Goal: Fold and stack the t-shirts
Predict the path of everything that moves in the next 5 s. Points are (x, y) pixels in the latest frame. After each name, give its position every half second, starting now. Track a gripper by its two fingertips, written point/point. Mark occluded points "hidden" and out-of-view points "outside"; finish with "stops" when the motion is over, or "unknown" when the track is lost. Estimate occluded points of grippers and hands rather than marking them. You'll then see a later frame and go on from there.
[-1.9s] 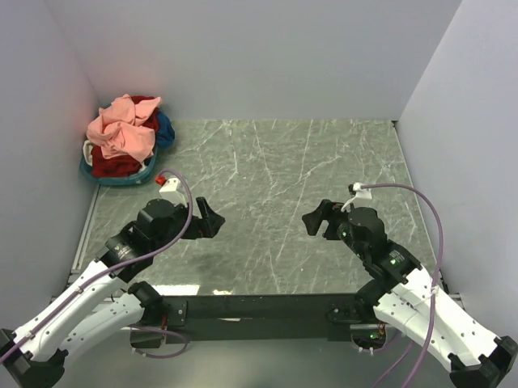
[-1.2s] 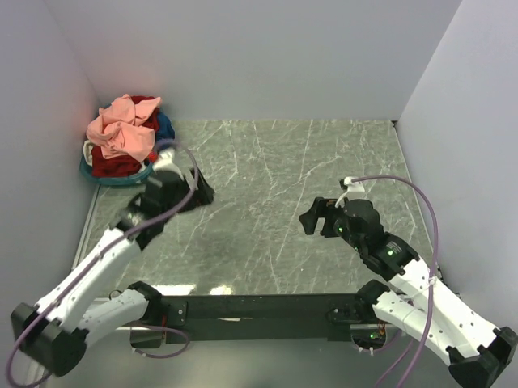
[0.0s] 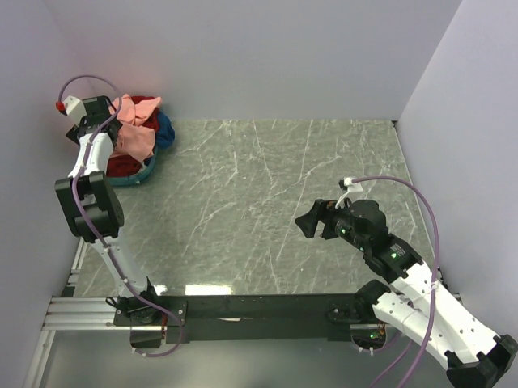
salmon pink t-shirt: (123, 128) (124, 128) (127, 124) (151, 109) (184, 124) (217, 169) (230, 175) (231, 175) (231, 175) (231, 175) (248, 183)
robot's left gripper: (94, 147)/(108, 128) (101, 133)/(101, 133) (97, 98)/(97, 98) (136, 57)/(136, 57) (188, 55)/(188, 55) (297, 146)/(298, 146) (307, 149)/(323, 151) (227, 156)/(244, 151) (195, 175)/(211, 168) (191, 183)/(206, 176) (195, 188)/(209, 181)
robot's right gripper: (296, 219)/(318, 216) (296, 220)/(318, 216) (296, 220)/(318, 216) (297, 218)/(319, 215) (298, 217)/(321, 214) (302, 215)/(325, 213) (302, 214)/(325, 215) (296, 220)/(315, 224) (289, 212)/(308, 216) (291, 207)/(304, 210) (311, 196)/(311, 196)

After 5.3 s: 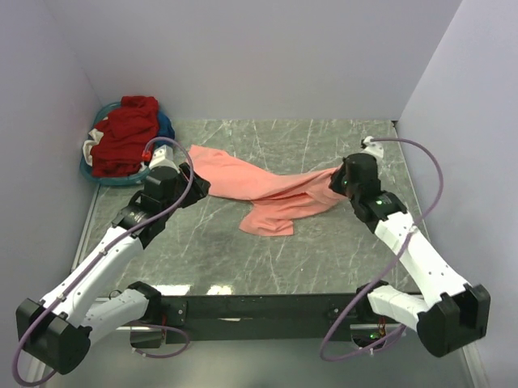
salmon pink t-shirt: (265, 190) (271, 192) (276, 194) (280, 195) (278, 195) (273, 197) (279, 202) (282, 203) stops
robot's left gripper: (195, 189)/(208, 183) (196, 202)/(210, 192) (193, 188)/(206, 178) (200, 186)/(200, 186) (183, 158)/(183, 158) (159, 157)/(159, 157) (180, 163)/(194, 153) (178, 217)/(186, 207) (196, 221)/(205, 212) (200, 214)/(201, 212) (186, 201)/(186, 201)
robot's right gripper: (334, 176)/(334, 176) (342, 173)/(342, 173) (341, 172)/(341, 172) (342, 172)/(342, 172) (350, 169)/(350, 169) (367, 164)/(367, 164) (335, 164)/(350, 173) (332, 186)/(347, 194) (334, 185)/(349, 192) (334, 185)/(349, 192) (330, 190)/(344, 197)

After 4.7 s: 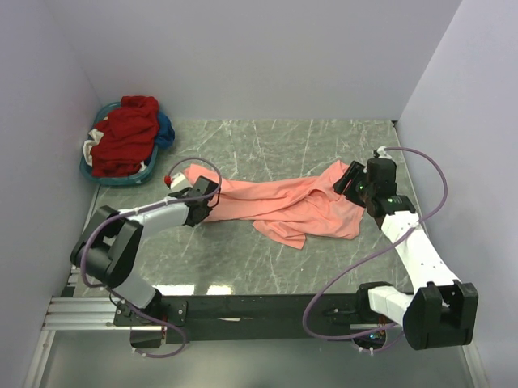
salmon pink t-shirt: (282, 203) (280, 208) (280, 208) (280, 208) (280, 208) (280, 204) (281, 184) (286, 175) (275, 183) (271, 99) (267, 142)
robot's left gripper: (199, 214)/(199, 214) (183, 202)/(183, 202) (182, 206)/(182, 206) (183, 207)/(183, 207) (182, 207)/(182, 207) (177, 194)/(177, 194) (150, 138)/(150, 138) (110, 118)/(110, 118) (151, 85)/(151, 85) (138, 38)/(138, 38) (171, 157)/(171, 157)
robot's right gripper: (334, 185)/(349, 193) (329, 186)/(343, 193) (322, 177)/(336, 183) (318, 187)/(332, 191) (323, 184)/(330, 185) (336, 173)/(336, 173) (385, 111)/(385, 111) (445, 123)/(445, 123) (391, 74)/(391, 74) (393, 28)/(393, 28) (353, 176)/(353, 176)

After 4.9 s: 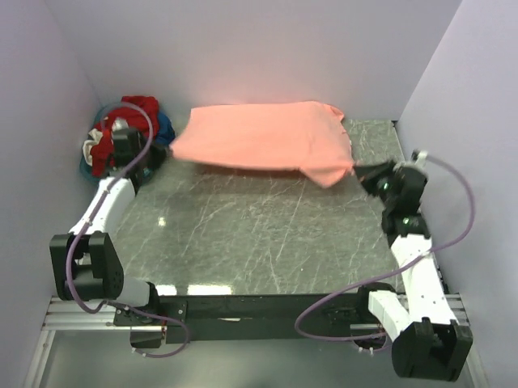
salmon pink t-shirt: (267, 138) (268, 168) (268, 183) (269, 179) (268, 172) (268, 170) stops
robot's left gripper: (170, 150)/(170, 150) (172, 204)/(172, 204) (166, 212)/(166, 211) (175, 193)/(176, 192) (177, 188)/(178, 187) (176, 185)/(177, 184) (177, 183)/(177, 182) (176, 180)/(176, 179) (171, 177)/(179, 166) (171, 205)/(177, 194) (173, 210)/(180, 199)
robot's right gripper: (355, 166)/(355, 166) (344, 220)/(344, 221) (344, 231)/(345, 232) (347, 211)/(348, 212) (347, 190)/(347, 190) (347, 183)/(347, 183) (346, 177)/(347, 178) (345, 172)/(346, 173) (339, 163)/(350, 176) (343, 197)/(354, 210) (346, 211)/(357, 225)

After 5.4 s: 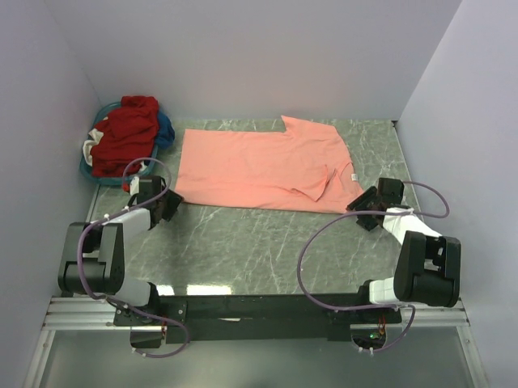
salmon pink t-shirt: (268, 168) (268, 168) (264, 172) (266, 185) (269, 200) stops
robot's left gripper: (176, 209)/(182, 199) (177, 201)/(178, 198) (172, 203)/(172, 203) (167, 221)/(167, 221) (159, 240)/(164, 227) (163, 227)/(171, 212) (171, 223)/(181, 209) stops
robot's right gripper: (348, 208)/(358, 221) (350, 209)/(355, 215) (356, 206)/(356, 206) (365, 222)/(365, 222) (363, 226)/(371, 238) (333, 213)/(349, 223) (321, 216)/(334, 224) (318, 220)/(329, 226) (320, 222)/(321, 222) (310, 202)/(310, 202) (299, 193)/(309, 200)

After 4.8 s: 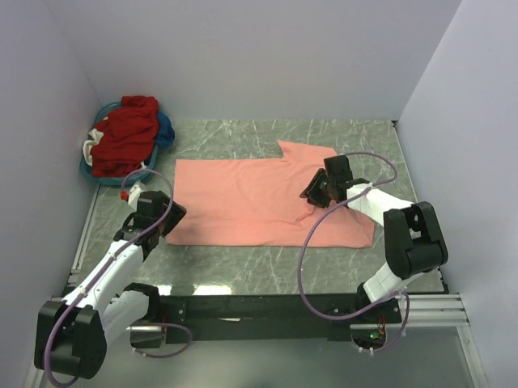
robot's left gripper: (173, 221)/(184, 209) (174, 222)/(185, 210) (175, 221)/(186, 209) (179, 207)/(191, 195) (185, 165)/(195, 155) (179, 159)/(188, 152) (177, 163)/(184, 158) (181, 160)/(182, 160) stops
robot's right gripper: (300, 196)/(308, 201) (303, 188)/(315, 196) (308, 204)/(318, 209) (316, 185)/(326, 191) (321, 160)/(330, 166) (319, 141)/(328, 146) (322, 134)/(331, 140) (329, 140)/(340, 147) (329, 144)/(340, 151) (327, 146)/(332, 150) (329, 151)/(329, 151)

